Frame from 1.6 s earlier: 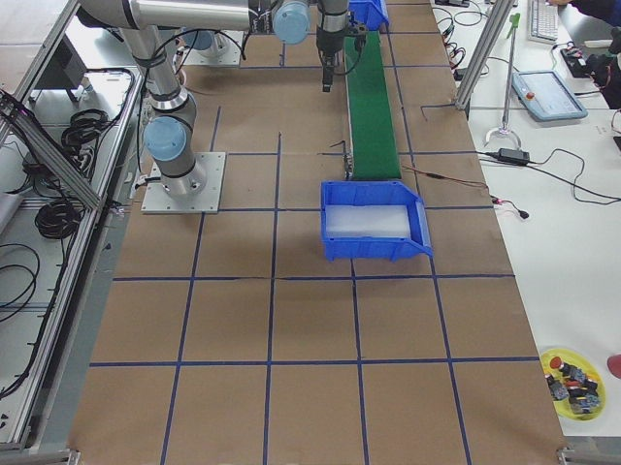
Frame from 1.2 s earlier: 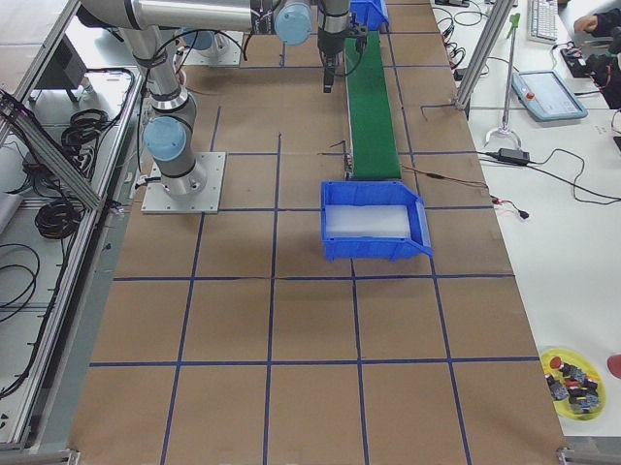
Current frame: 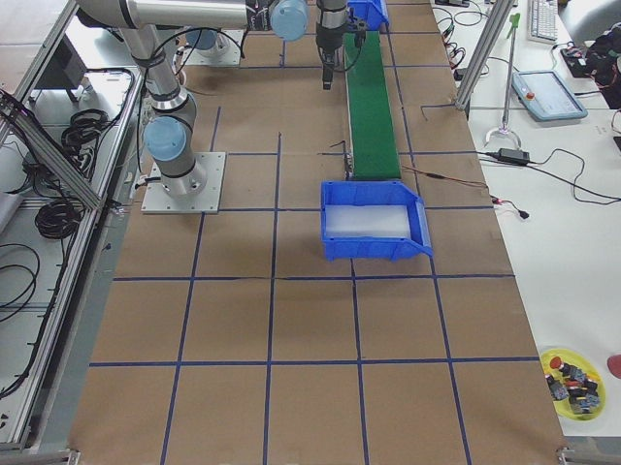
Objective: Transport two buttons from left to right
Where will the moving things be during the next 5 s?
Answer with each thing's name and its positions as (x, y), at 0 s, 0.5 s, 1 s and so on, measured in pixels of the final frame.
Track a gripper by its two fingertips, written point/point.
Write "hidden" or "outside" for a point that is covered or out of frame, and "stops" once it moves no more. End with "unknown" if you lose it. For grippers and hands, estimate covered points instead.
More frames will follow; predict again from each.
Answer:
robot's left gripper: outside outside outside outside outside outside/(334, 9) (332, 5)/(333, 15) (332, 9)/(333, 19) (332, 13)/(332, 19) (334, 4)/(334, 8) outside

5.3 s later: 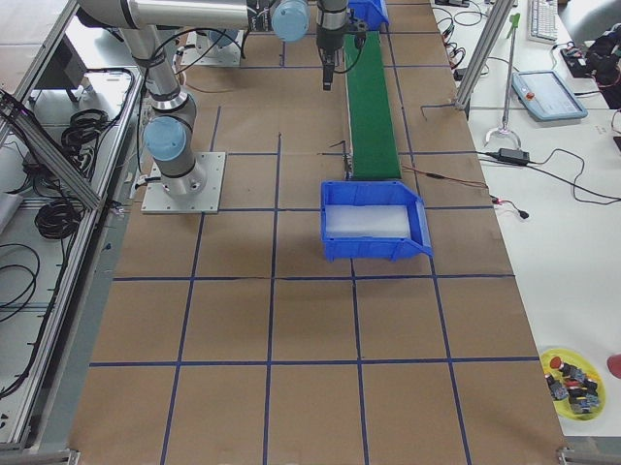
yellow-capped push button: hidden hidden hidden (361, 35) (361, 45) (361, 49) (362, 52) (362, 56) (362, 60) (363, 64) (363, 68)
robot's left gripper: outside outside (356, 12)/(357, 17) (357, 37)/(358, 43) (356, 47)/(357, 53) (360, 35)/(363, 47) (364, 6)/(367, 18) outside/(370, 2) outside outside outside

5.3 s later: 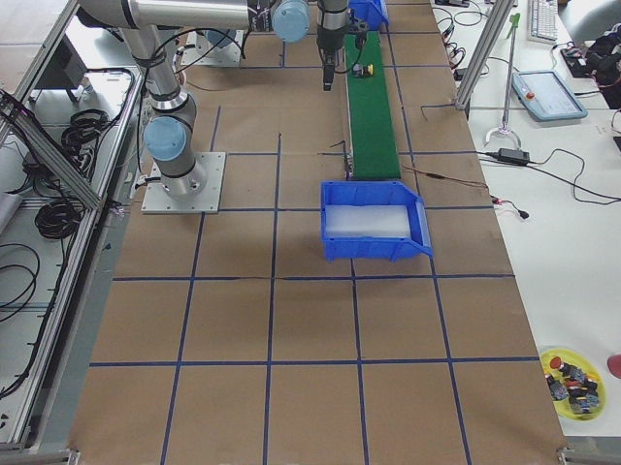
yellow-capped push button: (363, 71) (364, 74) (364, 78) (364, 82) (365, 86) (365, 90) (366, 94) (366, 98) (366, 102) (367, 107) (367, 111)
robot's left gripper: outside outside/(356, 9) (354, 3)/(356, 13) (354, 8)/(356, 18) (355, 11)/(356, 19) (357, 3)/(357, 8) outside outside outside/(366, 4) (364, 25)/(366, 31) (364, 42)/(365, 48)
robot's right gripper: (328, 71)/(327, 90) (328, 71)/(327, 90) (328, 72)/(327, 90) (328, 72)/(327, 91) (328, 73)/(327, 91) (328, 73)/(327, 92) (343, 72)/(343, 92) (361, 82)/(361, 102) (372, 91)/(372, 111) stops

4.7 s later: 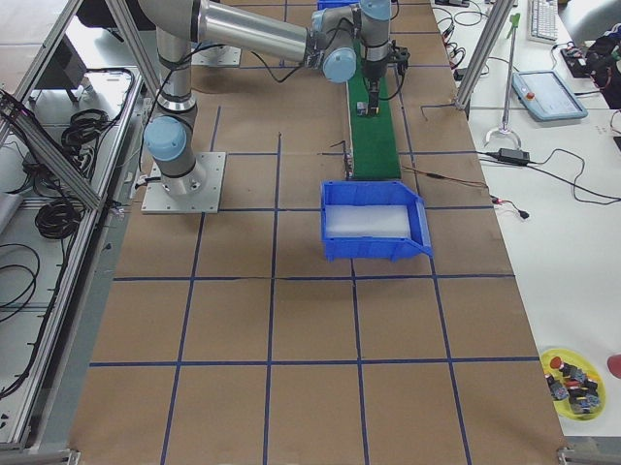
yellow-capped push button: (367, 108) (367, 113) (368, 118) (368, 122) (369, 127) (369, 132) (371, 136) (381, 137) (389, 140) (374, 170) (358, 201)
robot's left gripper: (365, 34)/(367, 40) (363, 44)/(364, 49) (362, 45)/(363, 51) (366, 38)/(366, 49) (367, 15)/(368, 28) outside/(353, 3) outside stops
robot's right gripper: (373, 93)/(373, 112) (373, 94)/(373, 113) (376, 94)/(376, 114) (376, 101)/(375, 120) (377, 115)/(375, 134) (377, 121)/(376, 140) (375, 131)/(375, 143) (383, 130)/(383, 137) (397, 140)/(399, 148) (382, 188)/(384, 197) (364, 209)/(365, 218)

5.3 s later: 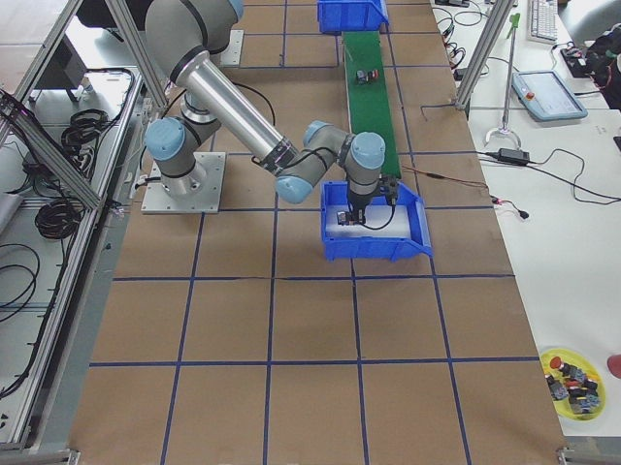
red-capped push button: (367, 77) (368, 80) (368, 84) (369, 86) hidden (371, 96) (371, 100) (371, 104) (372, 109) (373, 113) (373, 118)
robot's right gripper: (356, 215)/(357, 224) (352, 219)/(353, 228) (356, 208)/(357, 233) (371, 189)/(373, 215) (386, 133)/(388, 158) (379, 92)/(385, 112) (373, 82)/(377, 99) (372, 83)/(376, 100) (372, 85)/(376, 102) (374, 95)/(378, 113) (376, 105)/(379, 124)

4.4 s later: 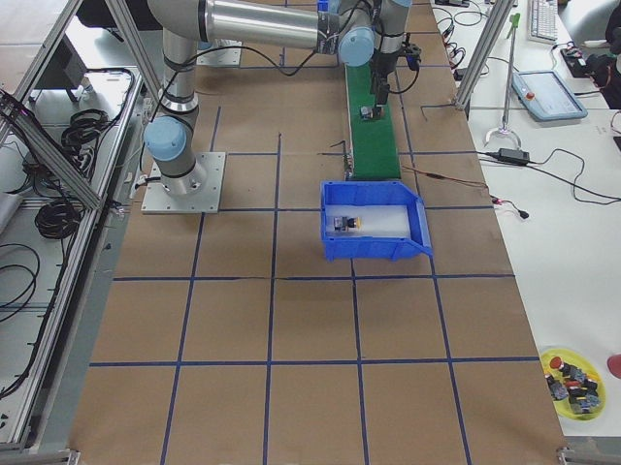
red-capped push button: (373, 112) (373, 117) (373, 121) (374, 126) (374, 130) (375, 134) (382, 140) (396, 149) (398, 170) (394, 197) (390, 213)
robot's right gripper: (373, 94)/(377, 111) (377, 103)/(380, 121) (374, 111)/(376, 130) (373, 111)/(375, 131) (372, 119)/(373, 139) (371, 128)/(372, 144) (378, 135)/(378, 143) (394, 139)/(394, 149) (402, 175)/(404, 186) (395, 198)/(396, 210) (387, 213)/(386, 224)

